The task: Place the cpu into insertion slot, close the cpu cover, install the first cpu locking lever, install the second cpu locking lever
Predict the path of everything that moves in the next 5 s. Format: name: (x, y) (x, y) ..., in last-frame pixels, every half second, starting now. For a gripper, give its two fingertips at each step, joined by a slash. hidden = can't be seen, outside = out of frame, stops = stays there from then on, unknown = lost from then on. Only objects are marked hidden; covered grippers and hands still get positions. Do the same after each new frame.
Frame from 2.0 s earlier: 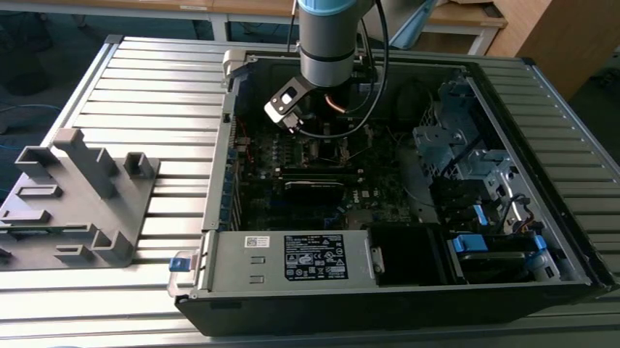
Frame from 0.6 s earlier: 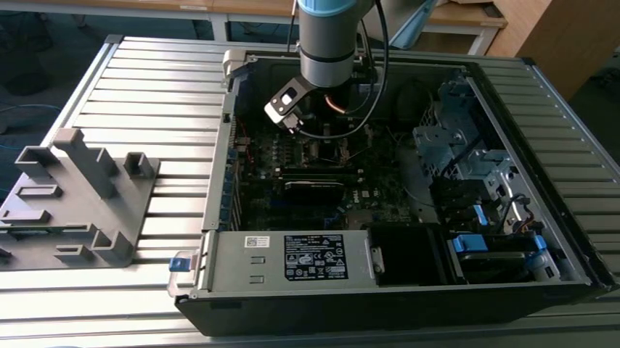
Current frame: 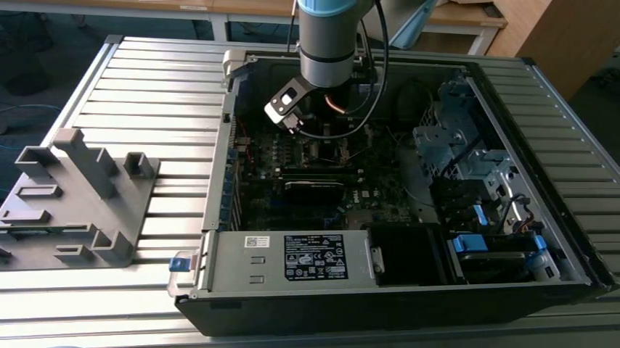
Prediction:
gripper: (327, 162)/(326, 144) (327, 162)/(326, 144) (328, 163)/(326, 143) (328, 161)/(326, 141) (328, 157)/(326, 137) (328, 156)/(326, 136) (328, 155)/(326, 138) (328, 152)/(327, 142) (328, 149)/(327, 146) stops

